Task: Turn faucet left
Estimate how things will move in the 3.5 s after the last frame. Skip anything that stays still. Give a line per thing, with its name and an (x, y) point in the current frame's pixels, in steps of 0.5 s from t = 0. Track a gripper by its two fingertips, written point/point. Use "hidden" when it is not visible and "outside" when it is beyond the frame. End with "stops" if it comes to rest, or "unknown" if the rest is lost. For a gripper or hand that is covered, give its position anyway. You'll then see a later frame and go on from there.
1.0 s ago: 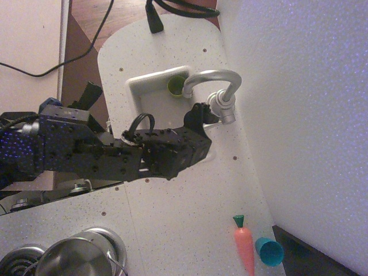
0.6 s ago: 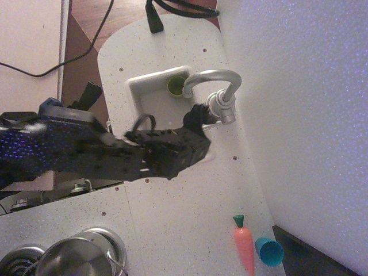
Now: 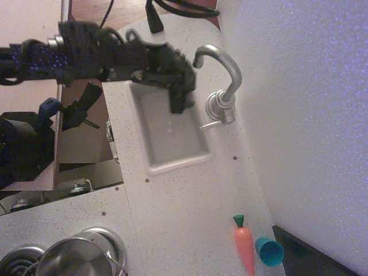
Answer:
black robot gripper: (195, 74)/(194, 104) (187, 90)/(184, 120) (188, 90)/(184, 120) (190, 96)/(186, 125) stops

